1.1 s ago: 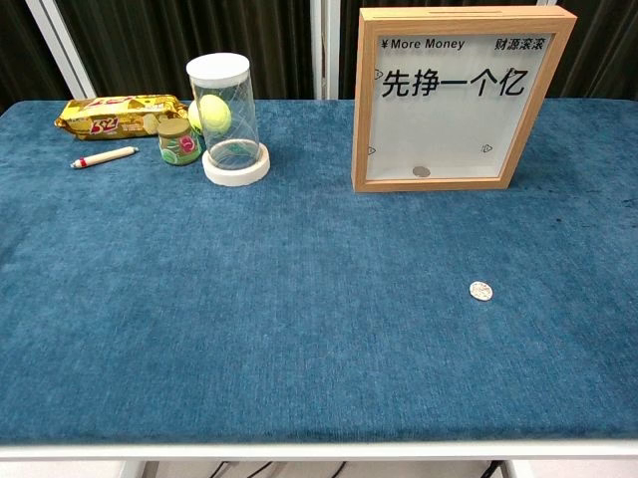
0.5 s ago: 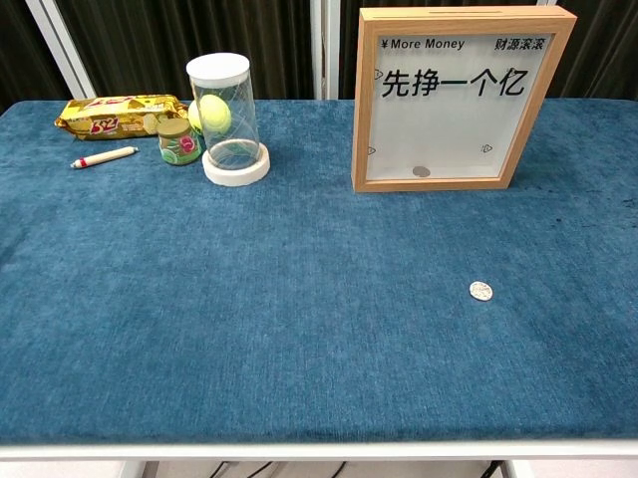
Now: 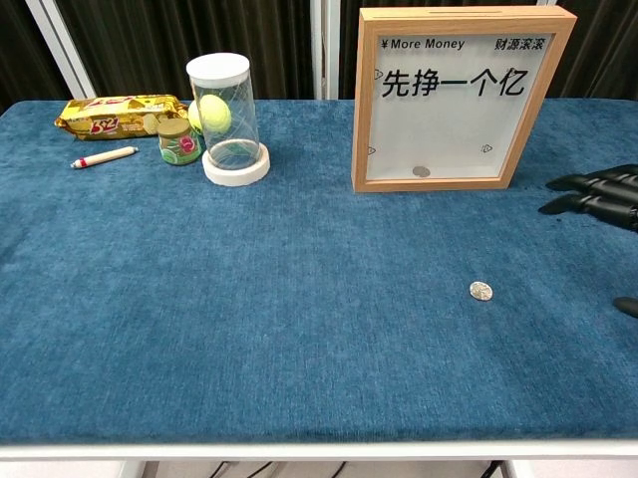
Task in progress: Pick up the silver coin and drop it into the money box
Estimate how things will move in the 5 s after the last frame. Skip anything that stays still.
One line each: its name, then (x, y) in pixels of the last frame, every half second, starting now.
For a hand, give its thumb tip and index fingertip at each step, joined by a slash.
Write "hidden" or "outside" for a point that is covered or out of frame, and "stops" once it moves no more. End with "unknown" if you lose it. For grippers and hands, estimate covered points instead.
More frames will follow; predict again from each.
silver coin: (480, 291) (480, 291) (480, 291) (481, 291) (482, 291) (482, 292) (488, 291) (509, 302) (510, 302) (507, 301) (505, 302)
black and silver robot hand: (615, 303)/(541, 210) (546, 311)/(498, 261) (521, 316)/(482, 274) (511, 314)/(477, 278) (507, 312)/(477, 283) (504, 310)/(477, 286) (505, 308)/(484, 288) (505, 307)/(506, 300) (508, 306)/(507, 298) (510, 303)/(502, 294) (507, 304)/(501, 296)

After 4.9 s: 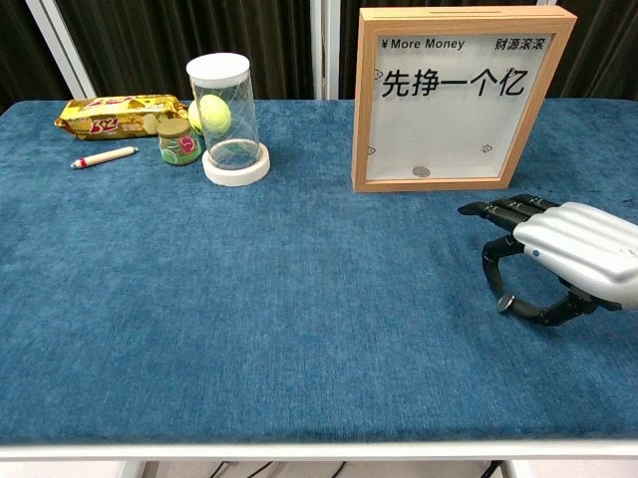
silver coin: (505, 302) (502, 303) (500, 225) (490, 40) hidden hidden hidden (477, 1) (475, 4) (465, 41) (433, 170)
black and silver robot hand: (508, 304)/(500, 296) (501, 306)/(505, 298) (499, 229)/(503, 221) (493, 46)/(494, 37) outside outside outside (477, 2)/(480, 0) (475, 6)/(480, 0) (474, 10)/(480, 3) outside

